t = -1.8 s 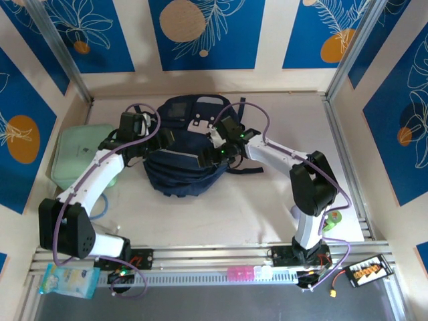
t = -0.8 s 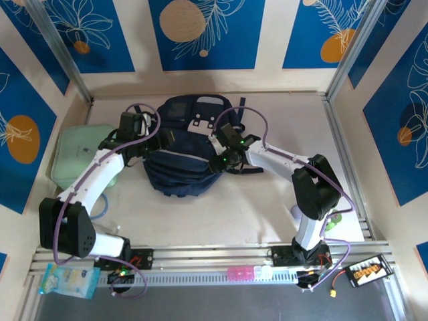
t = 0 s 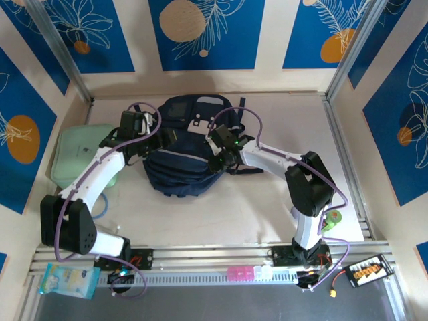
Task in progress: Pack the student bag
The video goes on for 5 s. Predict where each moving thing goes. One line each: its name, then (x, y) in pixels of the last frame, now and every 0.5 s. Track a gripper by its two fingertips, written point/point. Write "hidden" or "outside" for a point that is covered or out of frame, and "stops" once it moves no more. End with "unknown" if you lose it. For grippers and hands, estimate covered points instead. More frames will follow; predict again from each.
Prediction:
navy blue backpack: (191, 143) (194, 141) (197, 139) stops
left gripper: (174, 134)/(175, 138) (189, 128)/(190, 132) (206, 123)/(206, 128) (218, 122)/(219, 127) (223, 122)/(224, 128) (225, 123)/(225, 128) (216, 122)/(217, 126) (212, 135)/(212, 141) (216, 160)/(215, 167) (220, 169)/(219, 174) (216, 168)/(216, 172)
right gripper: (212, 169)/(210, 166) (225, 163)/(223, 160) (232, 164)/(229, 161) (231, 172)/(228, 169) (217, 177)/(215, 173) (221, 167)/(221, 161) (228, 151)/(229, 144) (225, 146)/(227, 141) stops

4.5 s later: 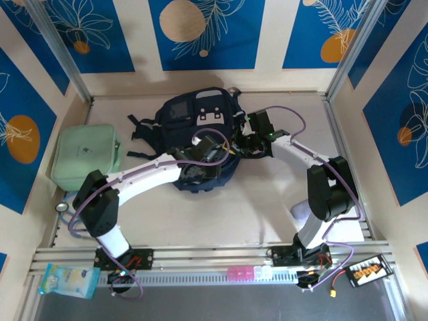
navy blue backpack: (199, 137) (199, 137) (199, 137) (206, 137) (214, 139) (218, 140) (218, 140) (218, 140) (215, 138) stops
left gripper: (220, 169)/(219, 174) (216, 168)/(216, 172) (219, 167)/(218, 171) (205, 167)/(204, 171) (211, 168)/(210, 172) (222, 169)/(220, 173) (219, 171)/(217, 175) (210, 171)/(209, 175) (195, 158)/(194, 161) (183, 147)/(183, 151) (177, 146)/(177, 150)
right gripper: (223, 148)/(225, 144) (224, 148)/(225, 144) (224, 148)/(225, 144) (235, 143)/(236, 140) (250, 148)/(247, 140) (251, 158)/(245, 144) (248, 157)/(243, 147) (245, 153)/(243, 148) (239, 150)/(236, 145) (243, 152)/(236, 142) (273, 178)/(261, 163)

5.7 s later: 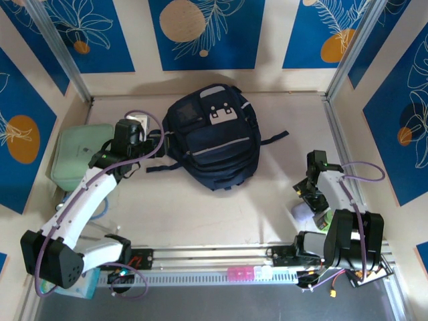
lavender glasses case: (310, 207) (304, 201) (299, 196) (298, 196) (296, 198) (294, 200) (290, 202) (285, 201) (285, 197) (284, 192) (283, 188)
left gripper: (168, 143)/(168, 147) (168, 143)/(168, 147) (169, 143)/(169, 147) (170, 144)/(170, 148) (171, 144)/(171, 148) (172, 144)/(172, 148) (173, 144)/(173, 148) (180, 145)/(178, 150) (194, 147)/(189, 153) (208, 148)/(200, 156) (219, 154)/(208, 160)
right gripper: (314, 213)/(296, 192) (313, 205)/(292, 183) (313, 196)/(288, 174) (311, 192)/(286, 169) (302, 189)/(277, 168) (304, 196)/(278, 174) (306, 205)/(280, 181) (298, 207)/(274, 185) (295, 204)/(274, 185) (291, 201)/(275, 185) (289, 197)/(275, 182)

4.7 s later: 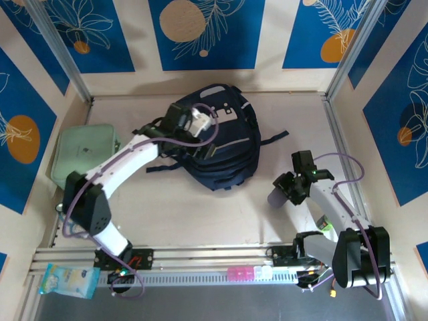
navy blue backpack: (212, 136) (212, 136) (212, 136) (211, 135) (219, 140) (220, 140) stops
lavender glasses case: (284, 191) (283, 186) (280, 181) (276, 175) (254, 149) (238, 137) (236, 137) (230, 137) (228, 136) hidden hidden
left gripper: (214, 149)/(205, 158) (222, 157)/(211, 161) (224, 159)/(215, 161) (219, 154)/(216, 155) (226, 134)/(223, 136) (229, 128)/(227, 130) (229, 128)/(227, 130) (229, 128)/(227, 130) (230, 132)/(225, 135) (234, 149)/(220, 157) (219, 142)/(213, 149)
right gripper: (290, 200)/(275, 185) (289, 195)/(274, 180) (287, 191)/(273, 176) (283, 185)/(269, 171) (260, 160)/(249, 144) (249, 144)/(240, 127) (249, 140)/(242, 129) (241, 135)/(239, 131) (246, 139)/(243, 135) (262, 152)/(259, 147) (253, 150)/(250, 146)

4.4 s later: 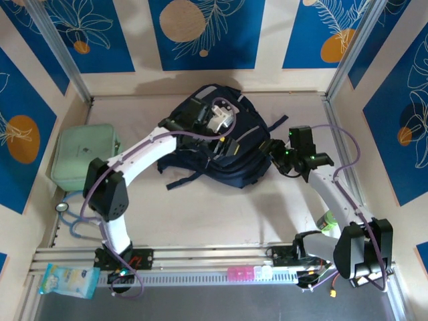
left gripper: (237, 150)/(221, 159) (222, 144)/(214, 150) (208, 137)/(207, 142) (211, 138)/(212, 142) (216, 136)/(217, 140) stops
right gripper: (264, 152)/(261, 147) (255, 150)/(252, 146) (245, 148)/(243, 144) (253, 139)/(252, 135) (227, 157)/(228, 152) (220, 162)/(219, 156) (219, 162)/(218, 157) (222, 163)/(221, 159) (229, 167)/(228, 163) (235, 170)/(234, 167) (236, 171)/(236, 168)

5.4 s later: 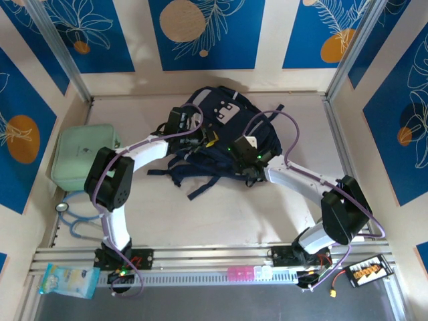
navy blue backpack: (228, 136) (225, 136) (223, 136) (204, 134) (202, 134) (202, 134) (194, 137) (188, 139) stops
left gripper: (216, 135)/(217, 139) (209, 130)/(210, 134) (202, 124)/(203, 128) (181, 141)/(183, 145) (179, 145)/(181, 148) (180, 145)/(182, 148) (170, 143)/(173, 146) (166, 143)/(169, 147) (169, 147)/(171, 150) (171, 148)/(172, 151) (173, 149)/(174, 153)
right gripper: (237, 171)/(237, 168) (236, 167)/(235, 164) (235, 163)/(233, 159) (197, 162)/(195, 158) (193, 164)/(191, 160) (222, 159)/(221, 154) (202, 162)/(201, 158) (189, 165)/(187, 161) (191, 167)/(190, 163) (205, 164)/(204, 160) (213, 154)/(211, 150)

